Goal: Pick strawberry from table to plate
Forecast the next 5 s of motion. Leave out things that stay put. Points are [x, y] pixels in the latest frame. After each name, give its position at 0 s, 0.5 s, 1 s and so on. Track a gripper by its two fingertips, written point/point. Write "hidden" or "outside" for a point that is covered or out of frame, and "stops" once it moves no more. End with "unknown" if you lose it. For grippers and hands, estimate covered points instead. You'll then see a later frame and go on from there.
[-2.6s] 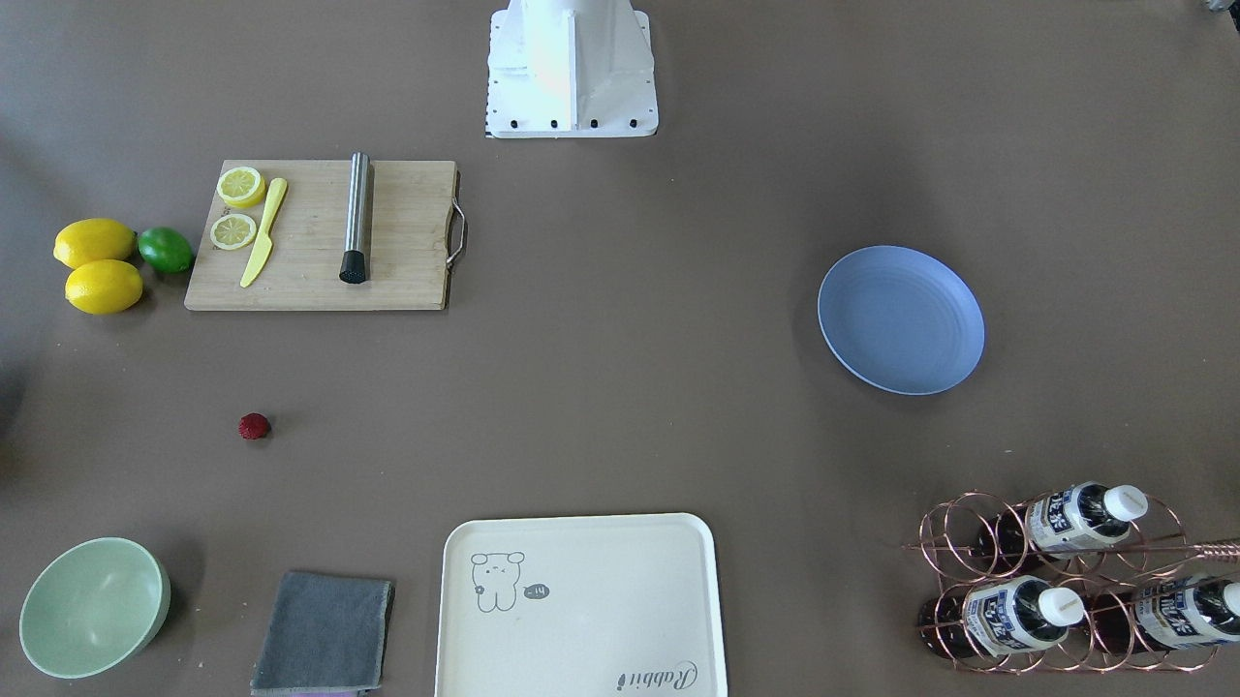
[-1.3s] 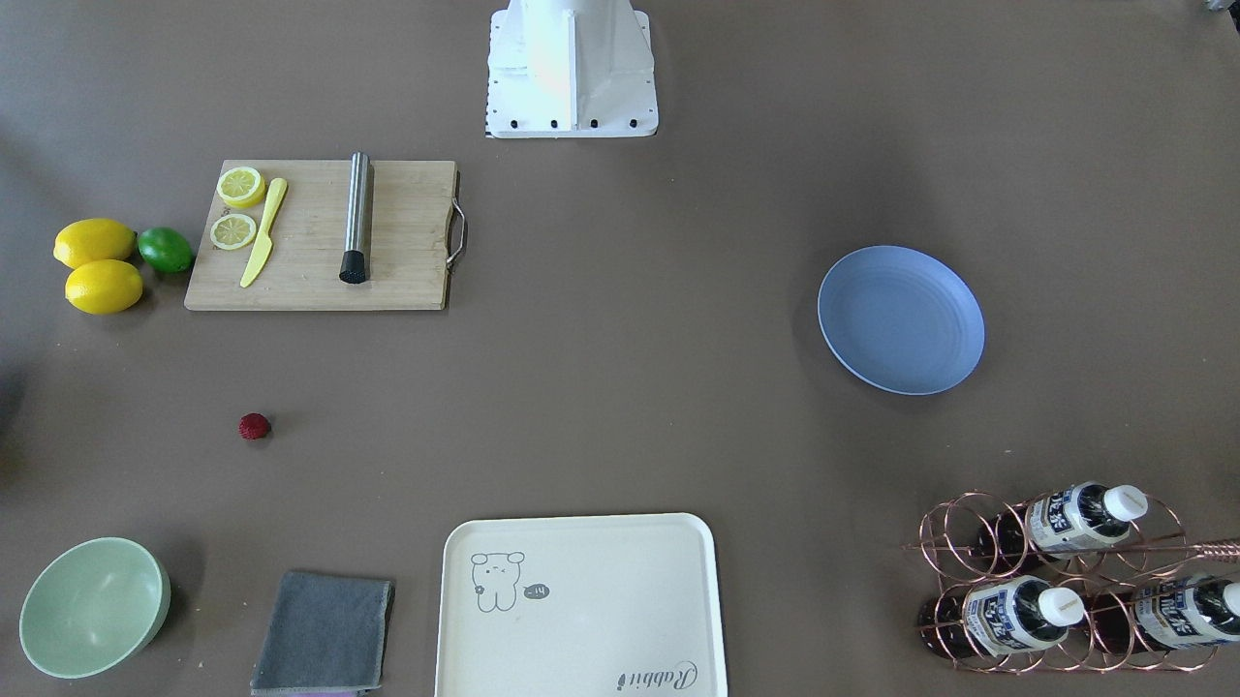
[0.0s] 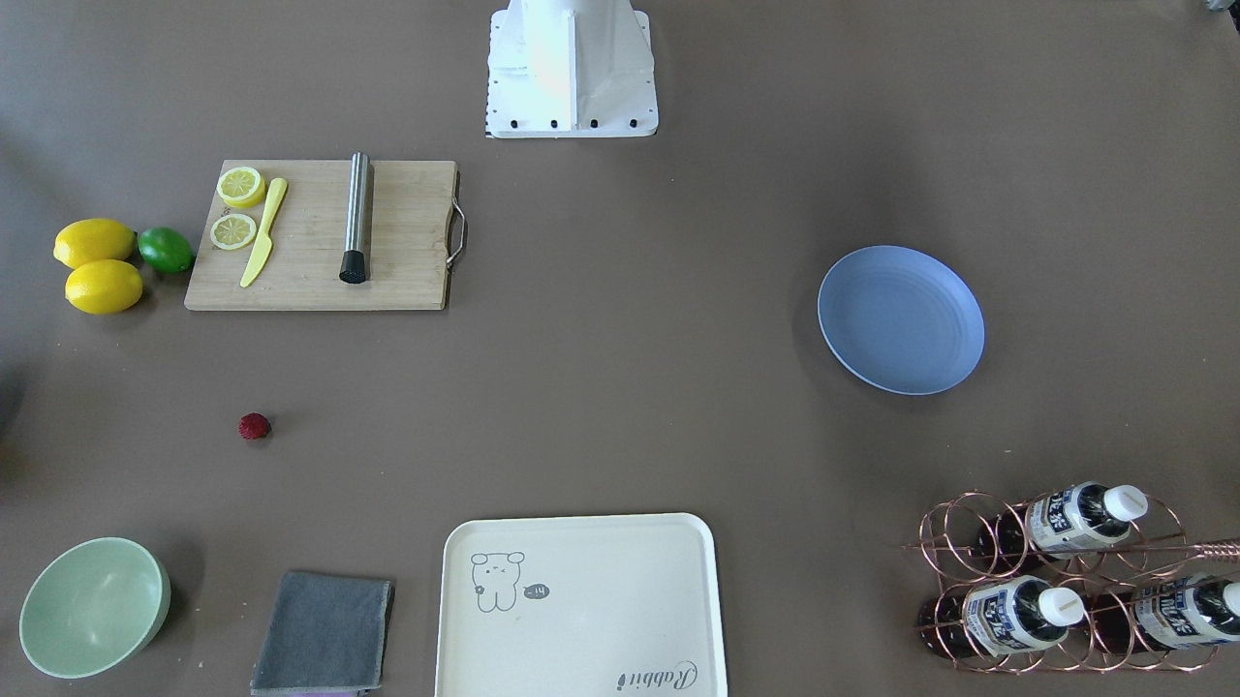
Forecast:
robot's left gripper: outside outside outside outside outside outside outside outside/[1238, 266] [1211, 314]/[1139, 296] [1120, 333]/[1054, 318] [1021, 341]/[960, 327]
robot's right gripper: outside outside outside outside outside outside outside outside outside [15, 347]/outside [33, 348]/outside

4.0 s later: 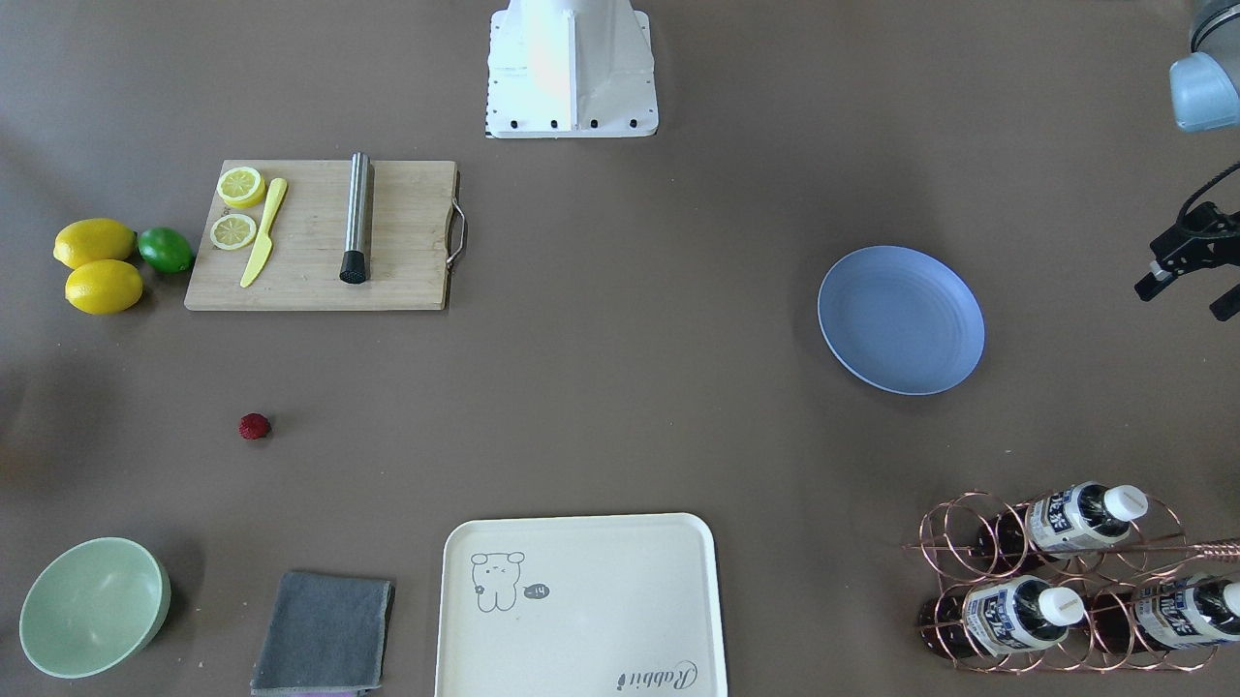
blue plate: [901, 319] [901, 319] [901, 319] [900, 319] [891, 319] [882, 319] [866, 304] [803, 303] [720, 315] [654, 316] [615, 297]
robot's left gripper: [1206, 315]/[1135, 297] [1115, 334]/[1049, 319] [1020, 341]/[959, 328] [1008, 348]/[949, 333] [986, 345]/[939, 332] [970, 344]/[944, 336] [939, 329]/[937, 329] [911, 330]/[910, 329] [846, 348]/[844, 348] [721, 326]/[720, 326] [654, 290]/[652, 290]
robot's right gripper: outside [17, 347]/outside [33, 348]/outside [36, 350]/outside [37, 351]/outside [36, 352]/outside [35, 355]/outside [38, 360]/outside [99, 377]/[19, 379] [200, 398]/[122, 398] [252, 399]/[177, 399]

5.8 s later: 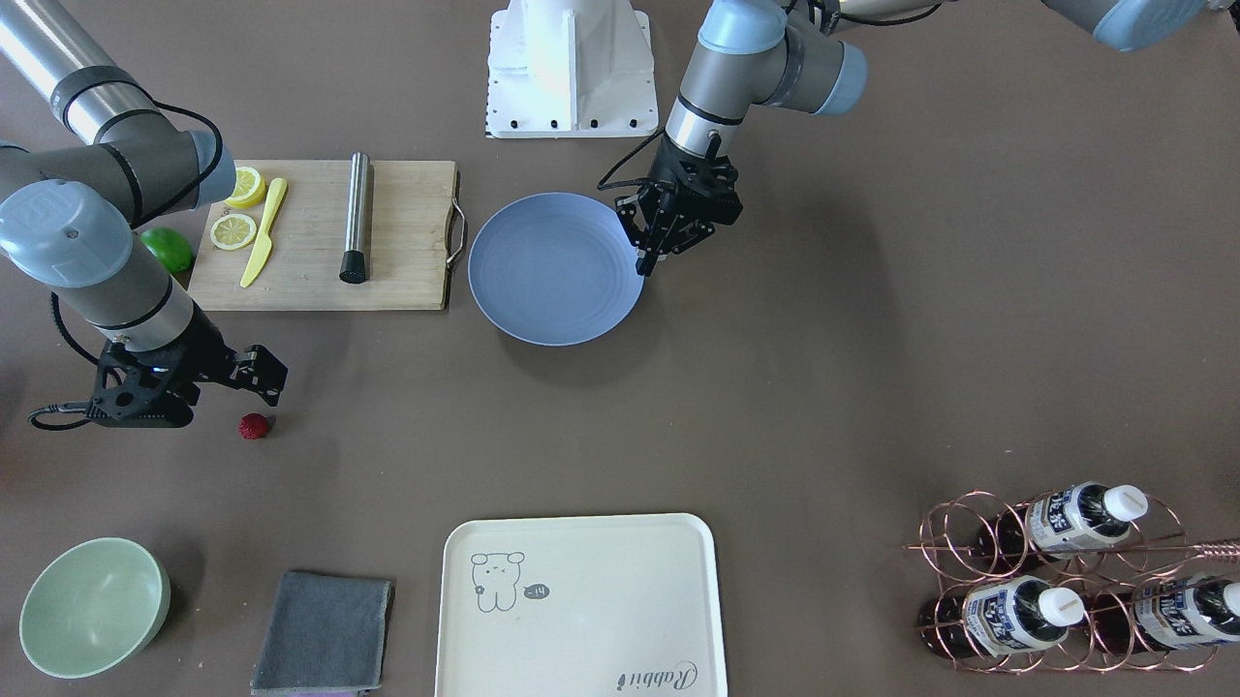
red strawberry: [254, 426] [254, 426] [254, 426] [254, 426] [254, 426] [249, 424] [309, 393] [387, 355] [498, 302] [552, 277] [564, 273]
robot's left gripper: [639, 278]/[637, 277] [641, 278]/[639, 277] [642, 278]/[640, 277] [642, 277]/[641, 277] [644, 278]/[641, 278] [669, 282]/[624, 274] [733, 317]/[666, 305] [854, 356]/[779, 336] [1007, 380]/[921, 361] [1116, 365]/[1030, 352] outside/[1152, 319]
robot's right gripper: [273, 399]/[200, 398] [280, 412]/[207, 411] [281, 429]/[210, 430] [280, 434]/[223, 434] [265, 436]/[241, 436] [263, 434]/[238, 435] [294, 417]/[267, 420] [410, 365]/[383, 366] [525, 309]/[501, 310] [566, 285]/[543, 287] [576, 286]/[553, 288]

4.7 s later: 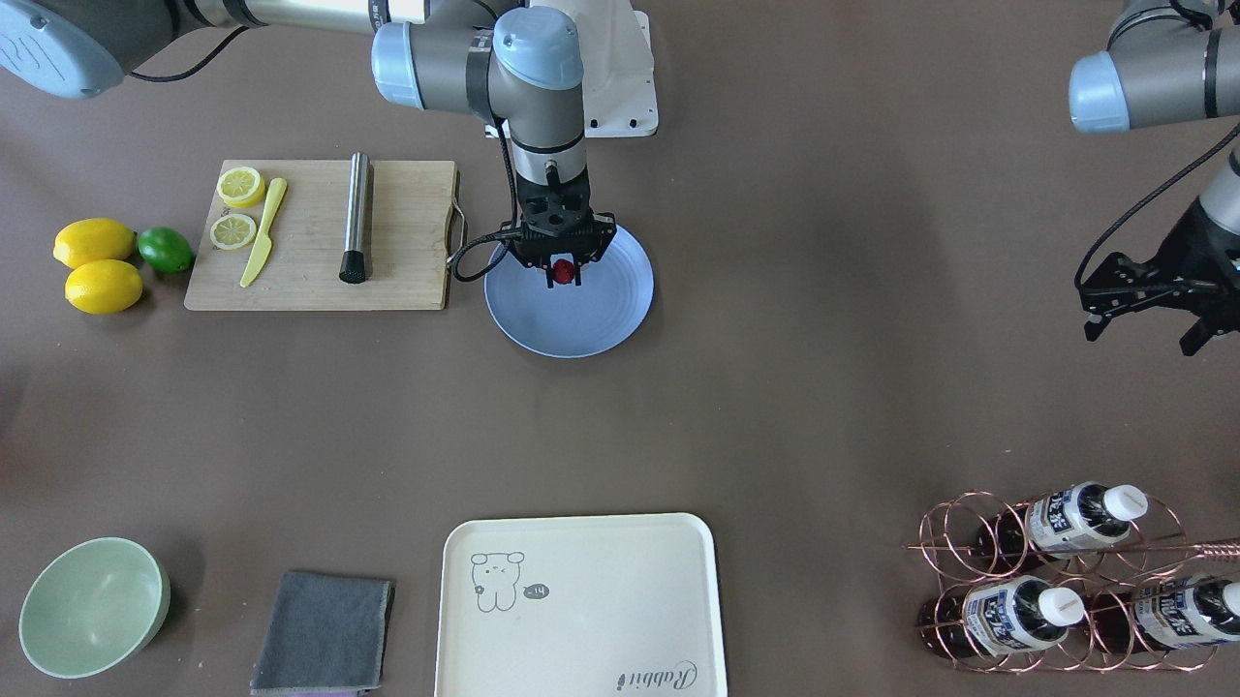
robot's left gripper: [1181, 350]/[1091, 336] outside/[1197, 302] outside outside outside outside outside outside outside stops
robot's right gripper: [575, 284]/[552, 285] [573, 288]/[551, 290] [577, 290]/[556, 292] [590, 291]/[544, 296] [565, 281]/[494, 286] [358, 316]/[275, 322] [76, 325]/outside outside outside outside outside

